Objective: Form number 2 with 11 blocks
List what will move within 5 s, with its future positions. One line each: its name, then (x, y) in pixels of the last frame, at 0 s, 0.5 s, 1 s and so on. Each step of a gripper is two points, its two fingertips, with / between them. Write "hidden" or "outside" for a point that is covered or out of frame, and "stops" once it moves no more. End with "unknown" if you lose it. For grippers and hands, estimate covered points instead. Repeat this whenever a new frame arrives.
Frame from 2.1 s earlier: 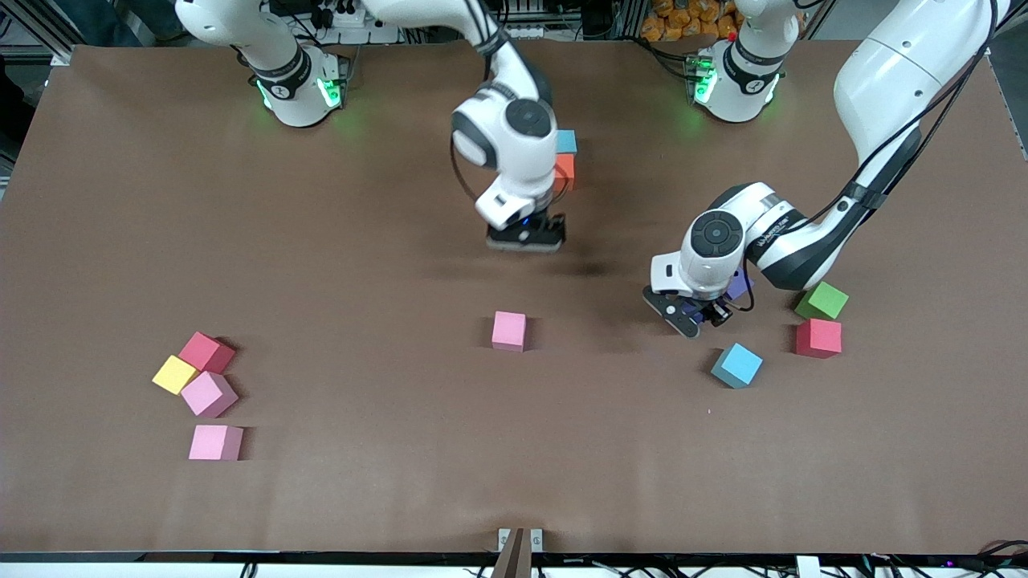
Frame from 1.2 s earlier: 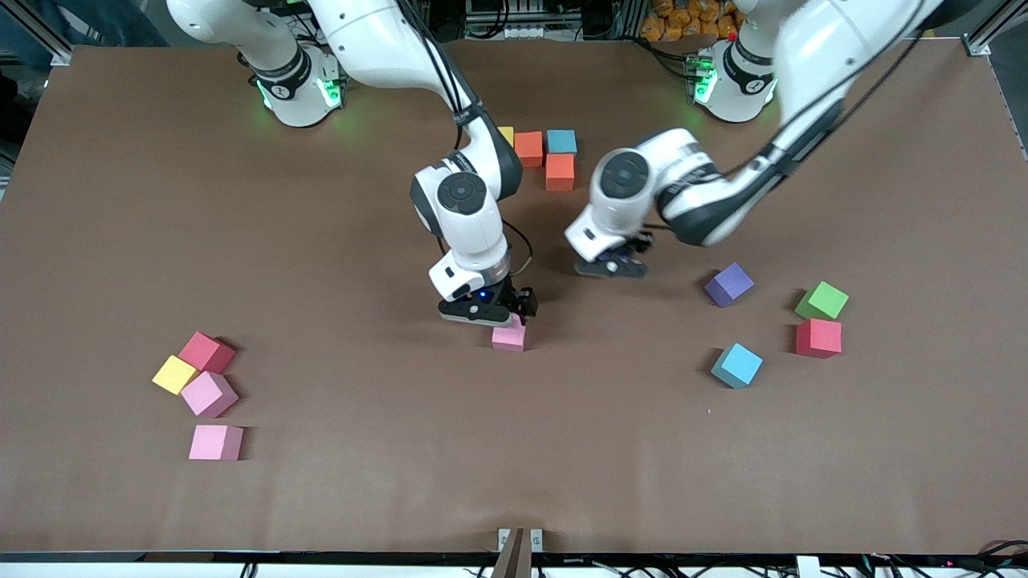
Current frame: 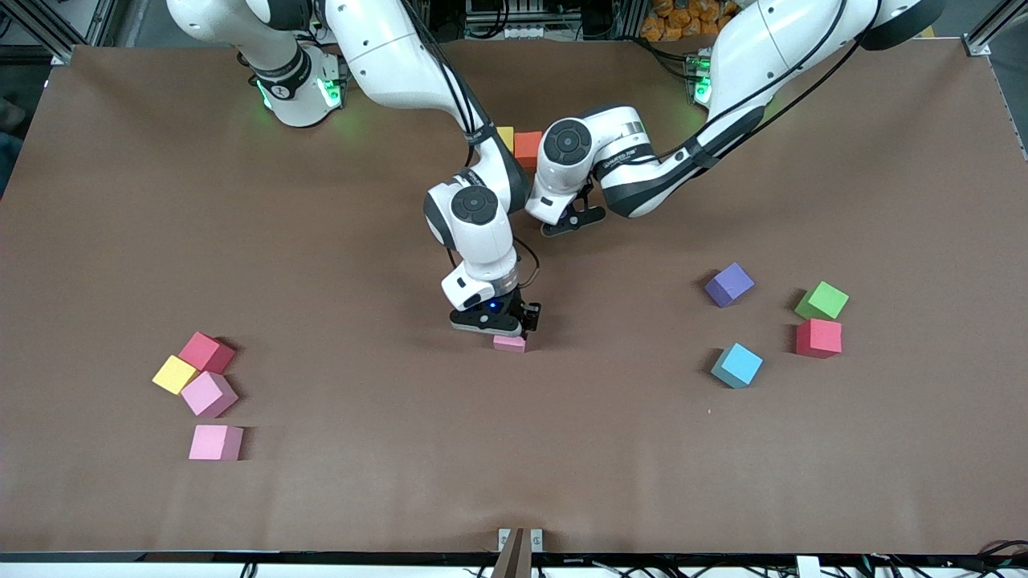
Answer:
pink block: (509, 332) (504, 344) hidden hidden hidden hidden (466, 263) (473, 254) (491, 236) (514, 212) (523, 205)
robot's left gripper: (543, 208)/(567, 200) (553, 210)/(577, 203) (551, 210)/(575, 204) (544, 201)/(569, 198) (546, 198)/(571, 195) (546, 197)/(571, 195) (545, 197)/(572, 194) (540, 199)/(578, 192) (563, 222)/(604, 209) (636, 265)/(676, 244) (711, 286)/(752, 264)
robot's right gripper: (497, 333)/(524, 337) (489, 346)/(513, 348) (460, 346)/(485, 341) (439, 319)/(460, 307) (443, 282)/(461, 265) (456, 268)/(469, 248) (464, 267)/(471, 245) (467, 262)/(473, 240) (489, 242)/(491, 219) (513, 216)/(513, 194) (525, 207)/(525, 186)

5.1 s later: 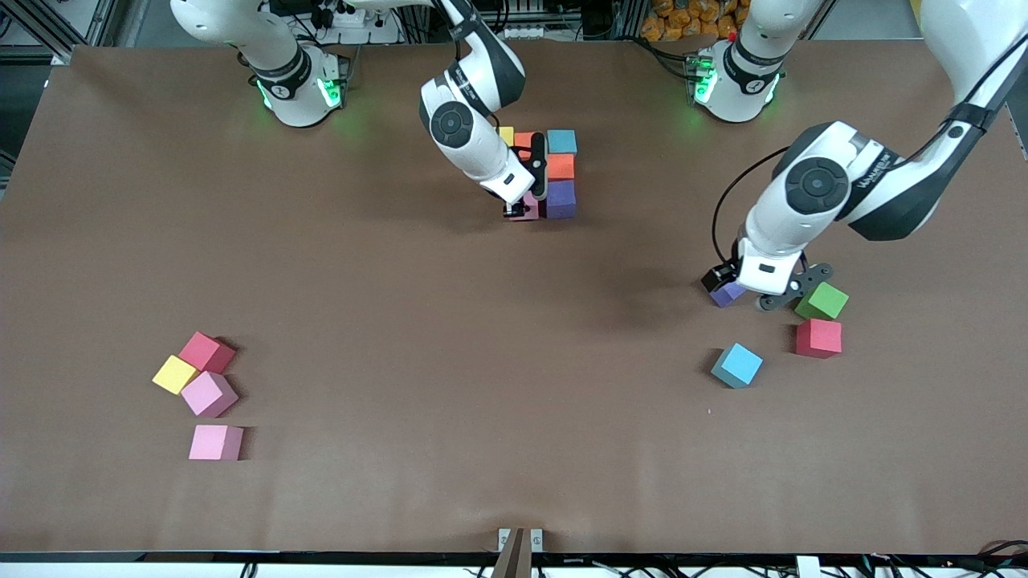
purple block: (729, 284) (729, 284) (729, 284) (729, 284) (729, 285) (728, 285) (726, 287) (722, 288) hidden (565, 263) (517, 239)
robot's left gripper: (715, 287)/(755, 264) (730, 296)/(767, 272) (726, 304)/(759, 279) (717, 302)/(749, 278) (715, 298)/(748, 275) (715, 296)/(748, 273) (719, 296)/(751, 272) (715, 295)/(743, 274) (665, 288)/(690, 280) (573, 263)/(600, 263) (501, 227)/(526, 239)
robot's right gripper: (525, 208)/(525, 187) (527, 210)/(528, 189) (533, 205)/(533, 185) (534, 207)/(535, 186) (533, 215)/(534, 186) (532, 213)/(533, 175) (483, 240)/(490, 197) (363, 313)/(384, 271) (275, 357)/(308, 325) (229, 363)/(269, 339) (190, 375)/(232, 356)

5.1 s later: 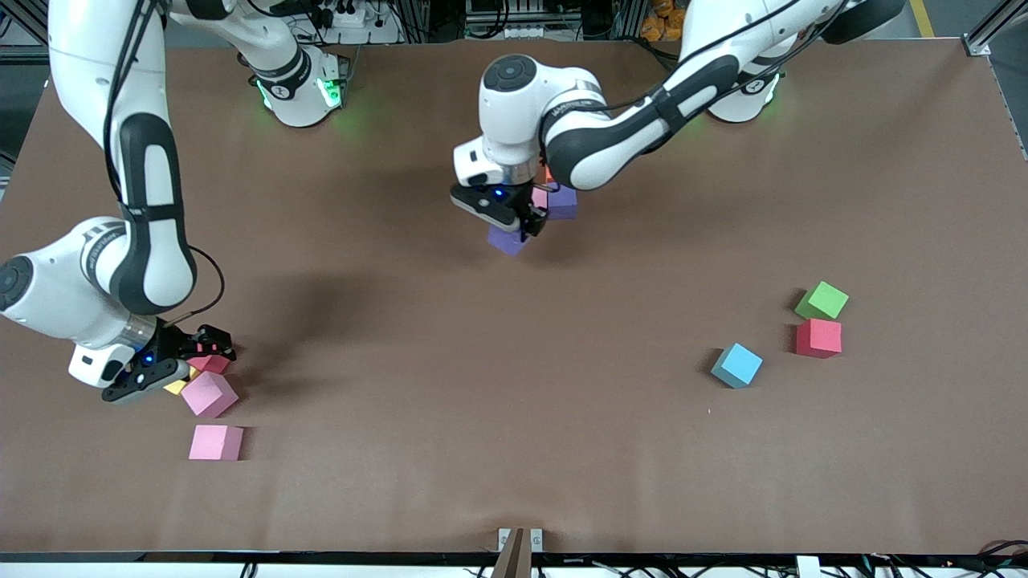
purple block: (509, 234) (492, 222) (495, 210) (502, 198) stops
pink block: (210, 393) (210, 393) (212, 397) (215, 401) (216, 401) (217, 401) (219, 398) (232, 385) (261, 375) (302, 361) (363, 343)
robot's left gripper: (498, 224)/(521, 237) (488, 210)/(498, 232) (488, 197)/(488, 221) (495, 184)/(494, 208) (501, 179)/(499, 203) (504, 181)/(502, 203) (508, 186)/(507, 209) (507, 180)/(507, 210) (504, 179)/(505, 215) (498, 157)/(508, 195) (571, 199)/(597, 238)
robot's right gripper: (188, 377)/(230, 357) (179, 396)/(220, 368) (187, 403)/(227, 375) (188, 422)/(228, 391) (188, 422)/(226, 391) (199, 420)/(225, 399) (204, 411)/(227, 391) (222, 398)/(244, 377) (250, 386)/(272, 365) (285, 375)/(308, 358) (343, 354)/(368, 341)

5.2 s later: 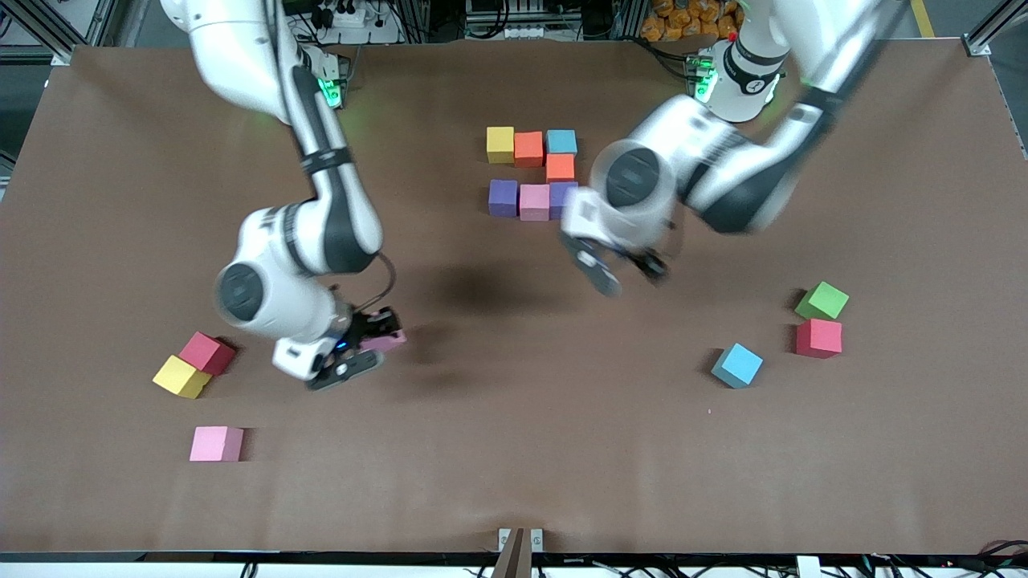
pink block: (382, 337) (455, 294) (494, 250) (497, 228) (495, 226) (497, 226) stops
robot's left gripper: (614, 232)/(645, 270) (703, 289)/(747, 323) (727, 331)/(777, 353) (718, 358)/(766, 375) (722, 363)/(768, 379) (719, 359)/(762, 378) (725, 364)/(764, 381) (719, 370)/(746, 382) (687, 357)/(715, 369) (618, 328)/(648, 335) (574, 302)/(603, 306)
robot's right gripper: (368, 345)/(394, 334) (452, 291)/(479, 286) (483, 251)/(509, 248) (483, 228)/(509, 228) (481, 228)/(505, 229) (485, 229)/(510, 231) (488, 229)/(512, 231) (487, 229)/(513, 231) (480, 225)/(520, 229) (478, 228)/(519, 232) (408, 274)/(453, 271)

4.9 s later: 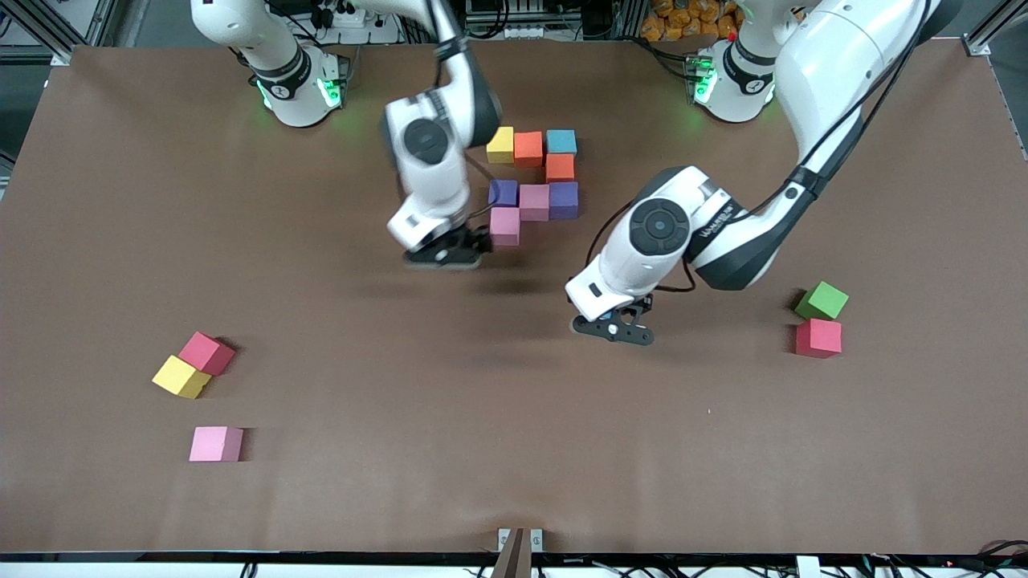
pink block: (217, 443) (217, 443) (217, 443) (219, 445) (222, 446) (225, 448) (226, 448) (230, 448) (245, 445) (279, 434) (307, 414)
robot's left gripper: (582, 307)/(611, 312) (530, 275)/(558, 274) (502, 273)/(529, 268) (497, 269)/(523, 264) (494, 264)/(520, 264) (492, 260)/(517, 260) (491, 259)/(517, 260) (489, 259)/(514, 260) (489, 259)/(514, 260) (489, 259)/(514, 260) (479, 257)/(517, 258)
robot's right gripper: (431, 259)/(474, 259) (337, 315)/(383, 304) (250, 372)/(291, 344) (201, 435)/(234, 394) (197, 458)/(221, 414) (207, 475)/(225, 429) (220, 473)/(236, 429) (219, 471)/(232, 437) (240, 461)/(250, 431) (276, 451)/(284, 420) (306, 431)/(311, 401)

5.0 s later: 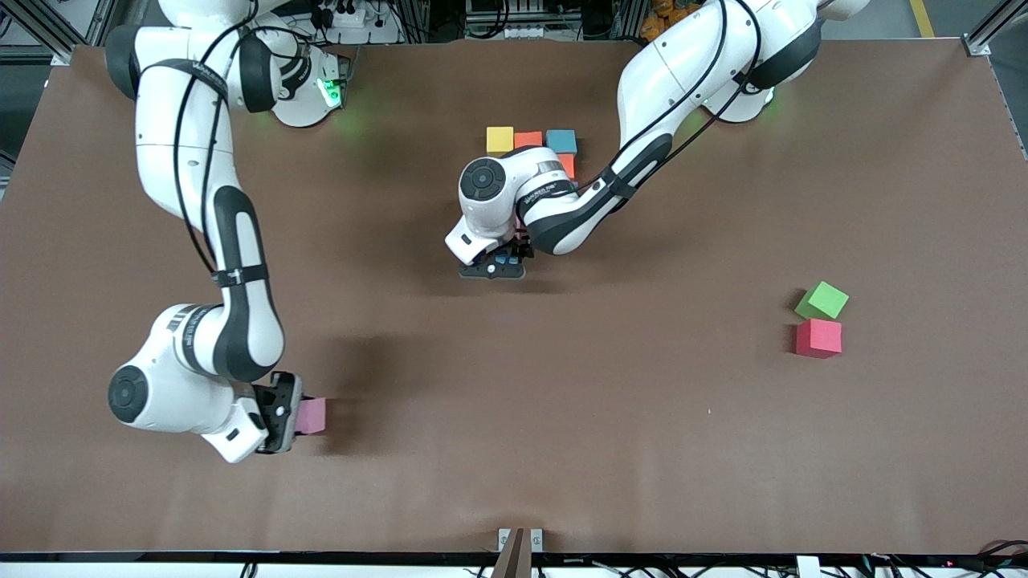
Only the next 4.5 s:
pink block: (305, 416) (341, 390) (380, 359) hidden (524, 271) (529, 264) stops
robot's left gripper: (480, 257)/(517, 258) (474, 262)/(515, 259) (522, 280)/(569, 267) (664, 309)/(711, 286) (798, 326)/(849, 312) (823, 344)/(872, 339) (799, 354)/(844, 352) (805, 346)/(851, 344) (802, 341)/(847, 341) (808, 342)/(841, 345)
robot's right gripper: (303, 432)/(309, 402) (341, 405)/(345, 375) (379, 374)/(381, 344) (452, 330)/(453, 300) (513, 294)/(514, 265) (541, 273)/(541, 247) (538, 264)/(539, 239) (534, 266)/(536, 241) stops

